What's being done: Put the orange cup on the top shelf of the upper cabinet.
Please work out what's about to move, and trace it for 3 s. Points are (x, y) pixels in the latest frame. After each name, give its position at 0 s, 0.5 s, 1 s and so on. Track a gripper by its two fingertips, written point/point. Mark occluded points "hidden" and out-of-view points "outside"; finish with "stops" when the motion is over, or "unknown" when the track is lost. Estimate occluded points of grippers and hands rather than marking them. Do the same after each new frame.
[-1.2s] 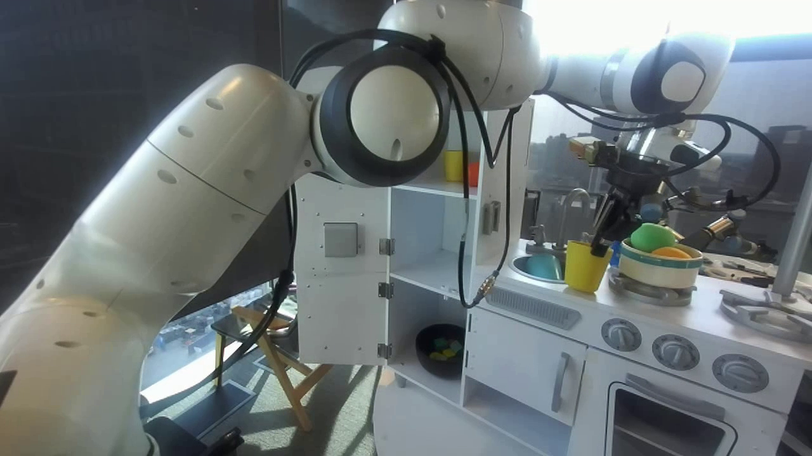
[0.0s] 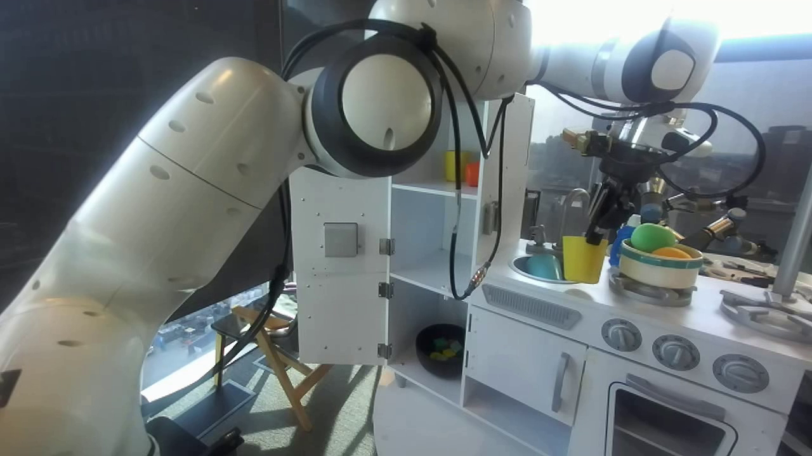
gripper: (593, 246)/(592, 244) (599, 240)/(597, 238) (593, 242)/(592, 240) (596, 243)/(595, 241) (614, 249)/(612, 247) (614, 272)/(612, 270) (606, 278)/(604, 275)

